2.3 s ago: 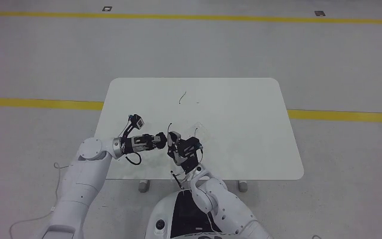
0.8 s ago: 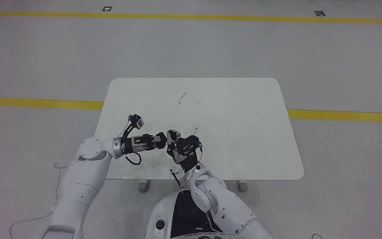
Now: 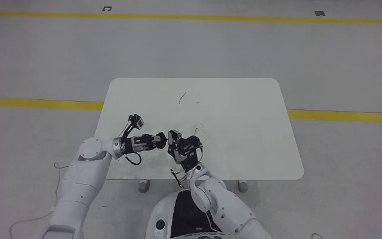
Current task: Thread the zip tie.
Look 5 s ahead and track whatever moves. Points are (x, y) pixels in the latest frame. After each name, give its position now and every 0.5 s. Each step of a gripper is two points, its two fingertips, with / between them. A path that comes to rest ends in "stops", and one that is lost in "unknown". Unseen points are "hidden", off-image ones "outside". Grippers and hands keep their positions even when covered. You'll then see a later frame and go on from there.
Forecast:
black zip tie: (169, 137) (169, 137) (169, 137) (169, 136) (169, 136) (169, 136) (169, 137) (169, 137) (169, 136) (167, 134) (159, 128)
robot's left gripper: (166, 139)/(166, 138) (166, 139)/(166, 138) (166, 139)/(166, 138) (166, 139)/(166, 138) (166, 139)/(166, 138) (166, 139)/(166, 138) (166, 139)/(166, 138) (166, 139)/(166, 138) (166, 139)/(166, 138) (166, 136)/(166, 136) (158, 133)/(158, 133)
robot's right gripper: (168, 131)/(169, 131) (168, 132)/(168, 132) (167, 133)/(171, 131) (165, 137)/(180, 130) (171, 133)/(172, 133) (168, 135)/(174, 132) (168, 134)/(171, 132) (169, 133)/(169, 133) (165, 145)/(189, 132) (171, 144)/(190, 134) (176, 138)/(186, 139)

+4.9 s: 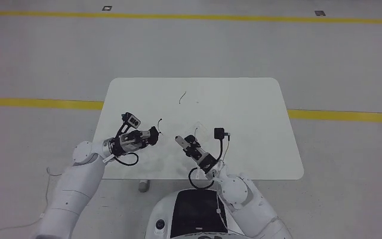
black zip tie: (158, 128) (161, 124) (160, 124) (160, 123) (161, 124) (161, 125) (161, 125) (162, 128) (165, 130) (169, 130) (171, 130)
robot's right gripper: (176, 138)/(185, 139) (183, 132)/(178, 144) (190, 126)/(175, 144) (191, 122)/(171, 145) (186, 121)/(168, 141) (174, 128)/(166, 138) (169, 131)/(167, 134) (170, 131)/(170, 131) (177, 127)/(177, 128) (179, 127)/(179, 127) (182, 126)/(182, 126)

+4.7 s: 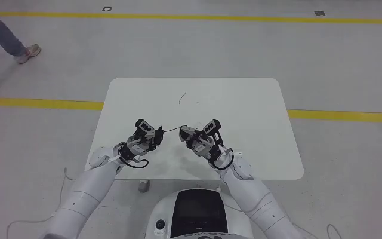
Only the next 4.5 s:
black zip tie: (170, 130) (172, 130) (174, 129) (175, 129) (175, 130) (177, 129) (170, 122) (174, 122) stops
robot's left gripper: (163, 132)/(163, 132) (163, 132)/(163, 132) (163, 132)/(163, 132) (163, 132)/(163, 132) (163, 132)/(163, 132) (164, 132)/(163, 132) (159, 124)/(158, 124) (162, 124)/(162, 124) stops
robot's right gripper: (181, 126)/(180, 126) (183, 125)/(183, 126) (185, 124)/(185, 124) (187, 123)/(187, 123) (192, 122)/(192, 123) (204, 115)/(186, 133) (215, 108)/(198, 125) (224, 104)/(209, 118) stops

